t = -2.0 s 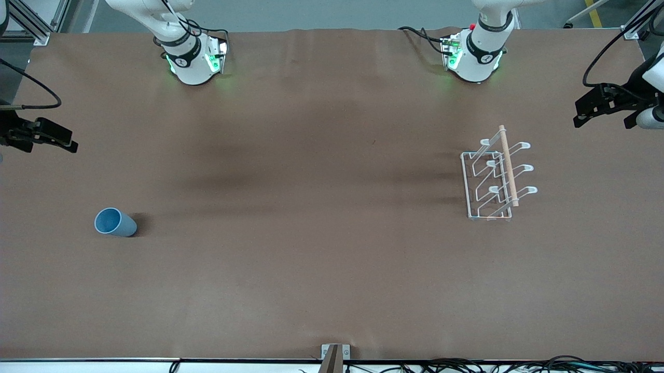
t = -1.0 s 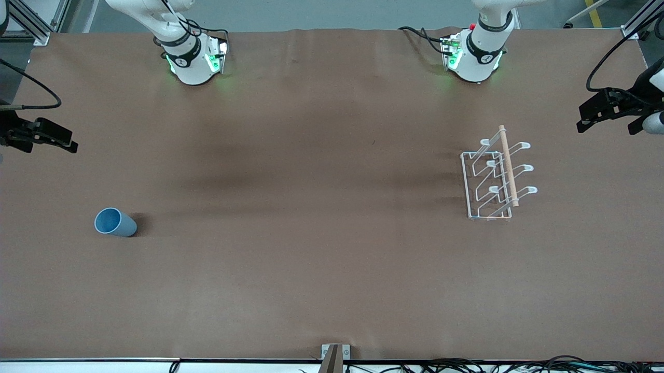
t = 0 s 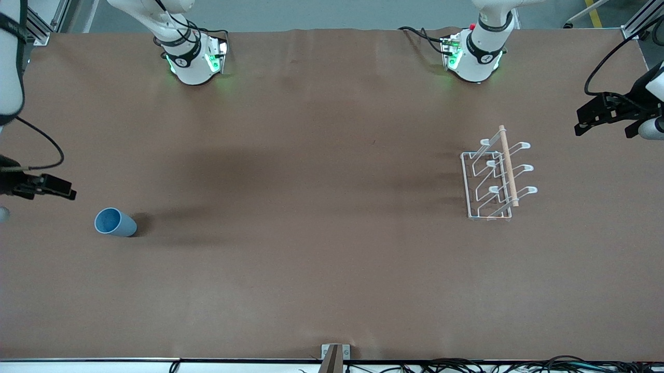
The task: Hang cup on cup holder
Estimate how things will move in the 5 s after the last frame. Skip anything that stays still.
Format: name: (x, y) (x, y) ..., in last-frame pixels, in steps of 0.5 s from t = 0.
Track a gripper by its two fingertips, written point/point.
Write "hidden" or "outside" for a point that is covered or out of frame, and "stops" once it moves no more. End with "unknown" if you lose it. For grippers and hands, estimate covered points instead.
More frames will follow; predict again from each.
blue cup: (115, 223) (115, 223) (115, 223) (115, 223) (115, 223) (122, 220) (168, 204) (223, 185) (277, 166) (298, 151) (312, 136)
robot's left gripper: (578, 132)/(625, 134) (578, 133)/(624, 135) (579, 133)/(625, 135) (579, 133)/(625, 135) (584, 133)/(630, 134) (584, 133)/(630, 134) (585, 133)/(631, 134) (567, 131)/(613, 135) (482, 110)/(525, 125) (380, 73)/(415, 101) (338, 84)/(363, 117)
robot's right gripper: (33, 195)/(72, 196) (46, 216)/(80, 216) (60, 221)/(91, 220) (78, 220)/(101, 220) (95, 221)/(107, 221) (105, 222)/(107, 222) (134, 205)/(136, 205) (204, 192)/(205, 192) (264, 171)/(265, 171) (299, 157)/(300, 157) (315, 140)/(316, 139)

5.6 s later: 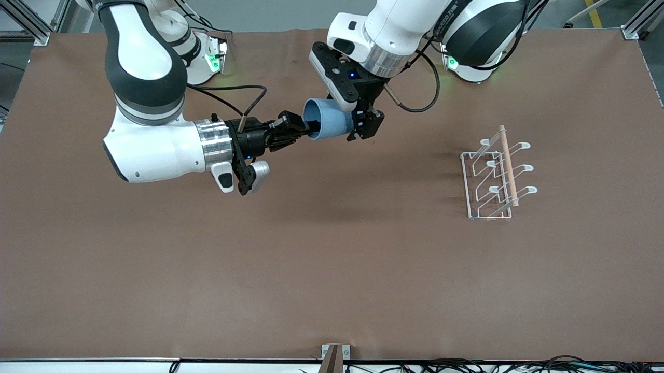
blue cup: (328, 118) (362, 129) (397, 140) (450, 155) (511, 172) (523, 180) (515, 184) (507, 187) (507, 190) hidden (481, 196)
robot's left gripper: (328, 105)/(349, 138) (326, 113)/(342, 139) (361, 126)/(377, 149) (453, 140)/(470, 162) (528, 163)/(539, 187) (537, 168)/(543, 193) (524, 175)/(527, 200) (518, 179)/(519, 202) (517, 181)/(520, 204) (510, 181)/(518, 207) (472, 172)/(502, 183)
robot's right gripper: (319, 125)/(320, 124) (319, 125)/(320, 124) (302, 133)/(312, 120) (207, 159)/(238, 143) (133, 165)/(174, 162) (61, 167)/(101, 172) (17, 138)/(58, 146) (22, 128)/(62, 134) (18, 129)/(59, 135) (21, 130)/(63, 134) (23, 132)/(65, 136)

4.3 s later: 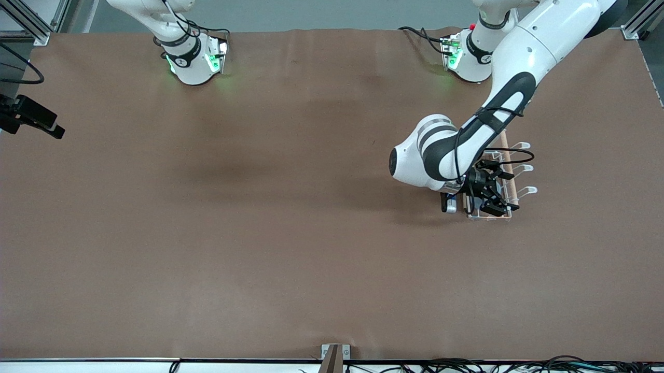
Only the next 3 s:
robot's left gripper: (513, 179)/(519, 207) (489, 177)/(510, 197) (461, 171)/(500, 169) (485, 159)/(531, 149) (507, 137)/(555, 128) (557, 116)/(604, 110) (553, 113)/(596, 110)
robot's right gripper: (19, 130)/(61, 135) (22, 131)/(64, 135) (21, 137)/(63, 142) (19, 141)/(62, 146) stops

